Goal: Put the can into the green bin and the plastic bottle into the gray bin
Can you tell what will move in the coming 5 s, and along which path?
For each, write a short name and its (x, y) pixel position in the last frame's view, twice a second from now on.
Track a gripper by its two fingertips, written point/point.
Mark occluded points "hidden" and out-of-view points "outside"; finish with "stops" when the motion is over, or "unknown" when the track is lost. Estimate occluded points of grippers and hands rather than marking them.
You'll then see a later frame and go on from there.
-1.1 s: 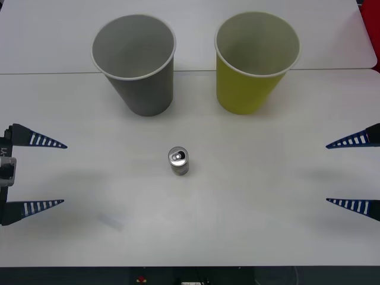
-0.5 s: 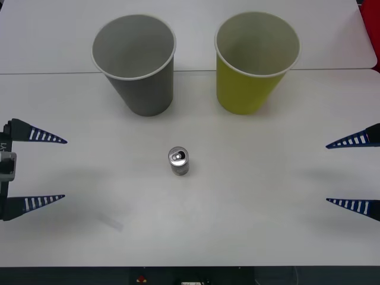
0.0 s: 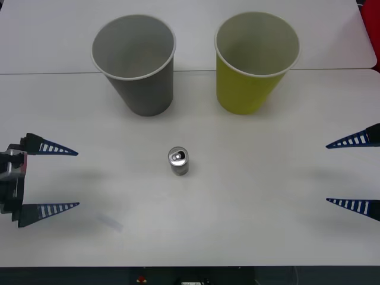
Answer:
black Pepsi can: (179, 161) (179, 161) (179, 161) (179, 161) (179, 161) (179, 161) (179, 161) (177, 157) (174, 151) (171, 145) (173, 126)
robot's left gripper: (76, 203)/(75, 157) (95, 202)/(94, 159) (113, 193)/(112, 154) (141, 184)/(138, 148) (163, 182)/(159, 147) (184, 180)/(177, 146) (192, 174)/(185, 144) (188, 161)/(187, 156) (187, 158)/(187, 155) (181, 148)/(180, 146) (187, 132)/(186, 130)

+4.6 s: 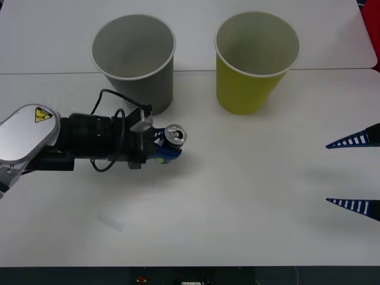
black Pepsi can: (170, 144) (174, 122) (178, 99) (182, 52) (221, 21) (253, 12) (258, 27) (251, 50) (249, 60) (248, 64) (248, 66)
robot's left gripper: (180, 145)/(180, 142) (188, 130)/(187, 127) (186, 105)/(185, 103) (190, 55)/(188, 52) (229, 20)/(227, 18) (262, 5)/(260, 3) (269, 15)/(265, 9) (285, 28)/outside (258, 25)/outside (205, 65)/(198, 20) (151, 102)/(154, 52)

